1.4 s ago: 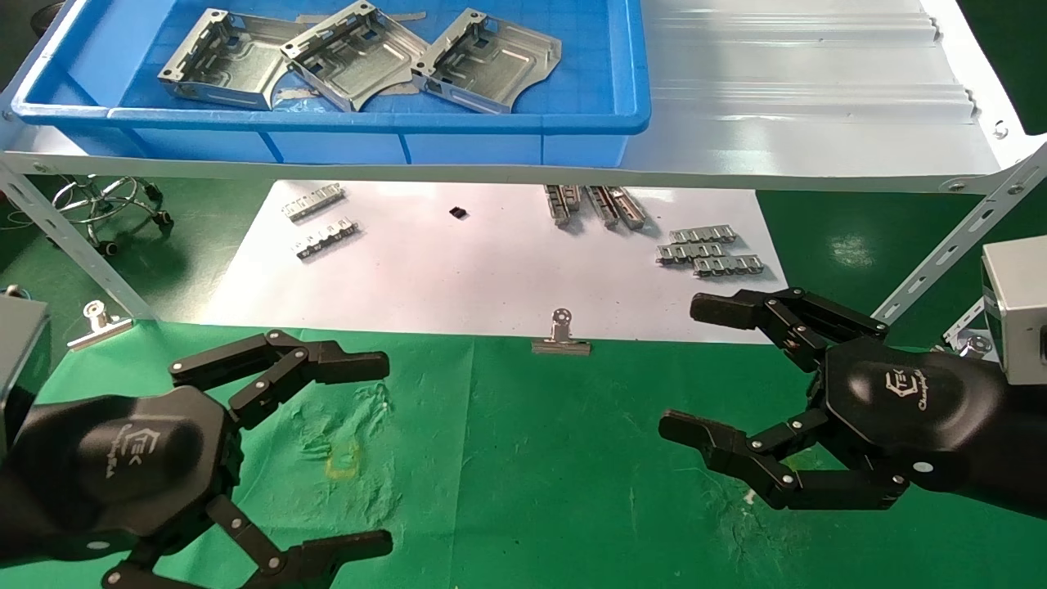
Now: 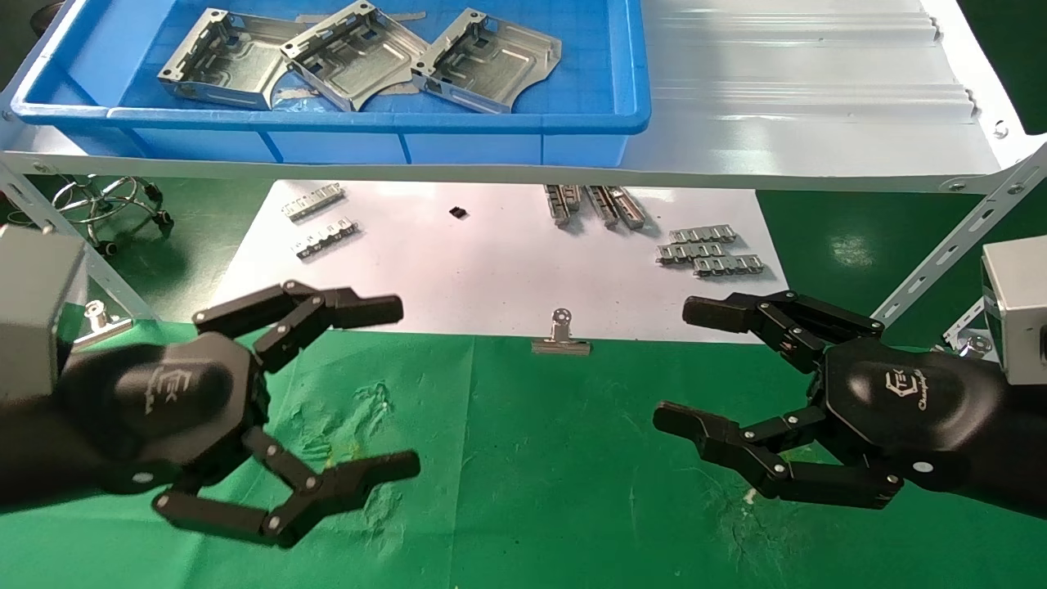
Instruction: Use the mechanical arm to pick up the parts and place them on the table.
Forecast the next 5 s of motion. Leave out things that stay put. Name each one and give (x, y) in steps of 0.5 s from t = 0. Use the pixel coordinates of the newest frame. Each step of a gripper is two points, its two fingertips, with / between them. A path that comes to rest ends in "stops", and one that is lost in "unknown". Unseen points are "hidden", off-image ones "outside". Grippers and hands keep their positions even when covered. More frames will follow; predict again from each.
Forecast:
stamped metal bracket: (487, 61) (487, 61) (487, 61) (487, 61) (487, 61) (490, 61) (494, 61) hidden (383, 164) (330, 355) (323, 426)
robot's left gripper: (388, 453)/(378, 328) (441, 214)/(405, 138) (477, 71)/(429, 24) (478, 52)/(427, 7) (480, 67)/(434, 25) (476, 66)/(444, 37) (463, 32)/(450, 21) outside (391, 69)/(387, 55) (335, 314)/(335, 299) (336, 451)/(338, 439)
robot's right gripper: (621, 412)/(646, 308) (612, 389)/(630, 321) (610, 363)/(617, 340) (612, 354)/(613, 348) stops

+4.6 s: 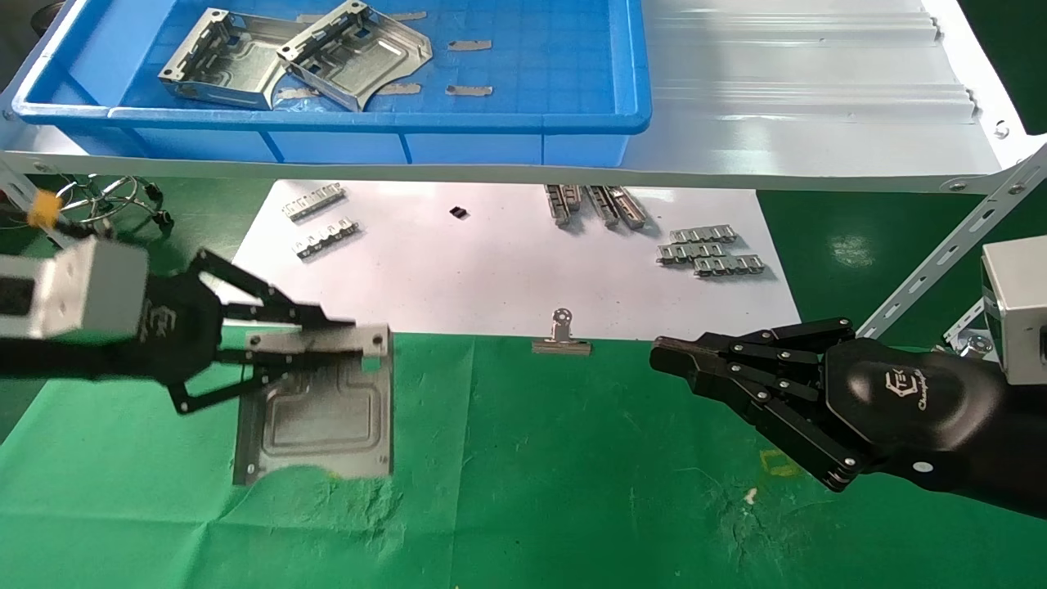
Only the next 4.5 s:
stamped metal bracket: (317, 402) (324, 432) (331, 461) (335, 472) stops
robot's left gripper: (335, 364)/(336, 350) (336, 452)/(339, 440) (341, 447)/(343, 436) (337, 444)/(341, 428) (346, 485)/(355, 434) (367, 504)/(375, 416) (376, 513)/(381, 404) (370, 526)/(373, 401) (352, 554)/(357, 407) (351, 555)/(356, 407)
robot's right gripper: (612, 354)/(613, 348) (612, 354)/(613, 348) (612, 354)/(613, 348) (612, 354)/(613, 348) (612, 354)/(613, 348) (611, 360)/(615, 343) (611, 383)/(626, 325) (619, 408)/(643, 310) (624, 417)/(650, 306) (625, 417)/(650, 305)

